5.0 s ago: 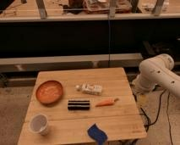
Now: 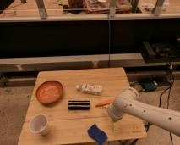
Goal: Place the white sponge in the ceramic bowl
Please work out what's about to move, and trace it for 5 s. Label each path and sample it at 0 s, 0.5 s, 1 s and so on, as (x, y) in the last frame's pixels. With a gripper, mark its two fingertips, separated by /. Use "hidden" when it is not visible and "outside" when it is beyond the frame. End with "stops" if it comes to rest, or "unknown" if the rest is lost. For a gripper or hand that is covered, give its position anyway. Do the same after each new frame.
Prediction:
robot's right gripper: (112, 128)/(103, 108) (111, 131)/(102, 111) (111, 132)/(102, 113) (110, 135)/(101, 115) (110, 136)/(101, 116) (111, 139)/(103, 117) (104, 143)/(106, 121) (103, 143)/(105, 120) (103, 143)/(103, 121) (102, 143)/(106, 121) (100, 141)/(107, 121)

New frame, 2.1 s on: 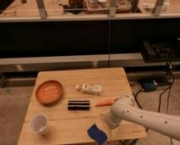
robot's right gripper: (110, 136)/(101, 116) (110, 140)/(103, 118) (103, 143)/(106, 121) (103, 143)/(104, 121) (103, 143)/(103, 121) (102, 143)/(107, 121) (99, 141)/(106, 120) (94, 140)/(101, 120) (90, 141)/(97, 120) (91, 137)/(98, 118) (90, 138)/(98, 118)

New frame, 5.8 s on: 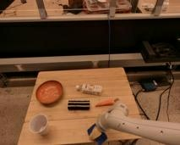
blue wavy sponge: (97, 135) (97, 134) (98, 134) (98, 134) (98, 134) (98, 134) (98, 133) (98, 133) (98, 133) (99, 132) (100, 131)
robot's right gripper: (91, 134)/(98, 116) (91, 134)/(98, 115) (91, 133)/(98, 115) (91, 134)/(98, 115) (91, 134)/(98, 115) (91, 134)/(98, 115) (91, 134)/(98, 115) (91, 134)/(98, 115) (91, 134)/(98, 115) (91, 132)/(97, 117) (94, 125)/(96, 121)

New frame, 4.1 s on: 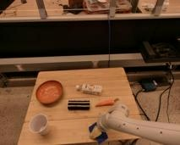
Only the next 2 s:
blue wavy sponge: (98, 133) (99, 132) (100, 130) stops
robot's right gripper: (91, 134)/(98, 115) (92, 131)/(97, 118) (94, 125)/(95, 123) stops

